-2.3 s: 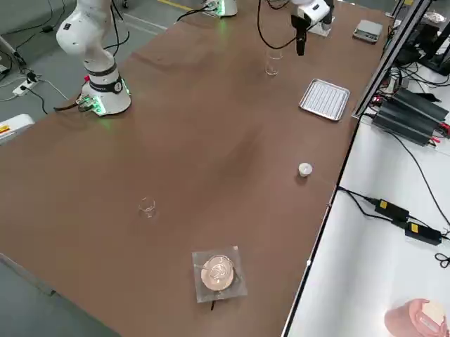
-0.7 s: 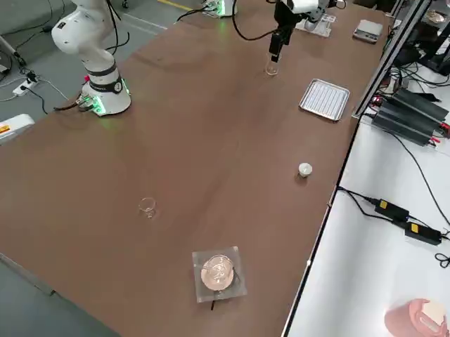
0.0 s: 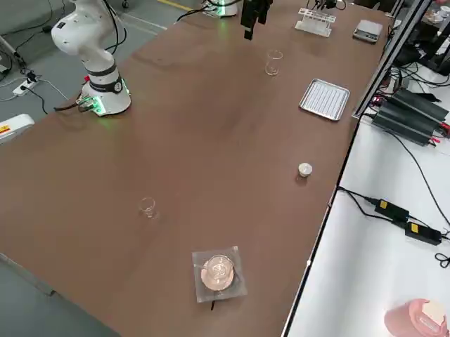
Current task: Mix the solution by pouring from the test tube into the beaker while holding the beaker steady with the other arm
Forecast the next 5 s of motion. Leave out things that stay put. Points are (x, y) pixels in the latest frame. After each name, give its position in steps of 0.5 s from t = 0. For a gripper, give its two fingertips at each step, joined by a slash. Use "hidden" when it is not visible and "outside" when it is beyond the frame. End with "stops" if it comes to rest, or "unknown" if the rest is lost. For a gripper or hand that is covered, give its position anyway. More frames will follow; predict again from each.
clear test tube: (319, 20) (319, 20) (319, 20) (319, 20) (319, 20) (319, 19) (319, 18) (318, 15) (316, 10) (314, 5) hidden
robot's left gripper: (318, 8)/(321, 9) (317, 9)/(320, 10) (316, 10)/(319, 11) (317, 11)/(320, 12) (316, 11)/(320, 12) (315, 11)/(321, 12) (316, 10)/(322, 12) (316, 7)/(325, 10) (316, 4)/(326, 7) outside outside
robot's right gripper: (248, 37)/(261, 23) (225, 40)/(243, 26) (220, 50)/(238, 36) (221, 51)/(238, 37) (221, 51)/(239, 37) (221, 53)/(238, 38) (222, 54)/(238, 39) (221, 54)/(238, 39) (220, 56)/(237, 41) stops

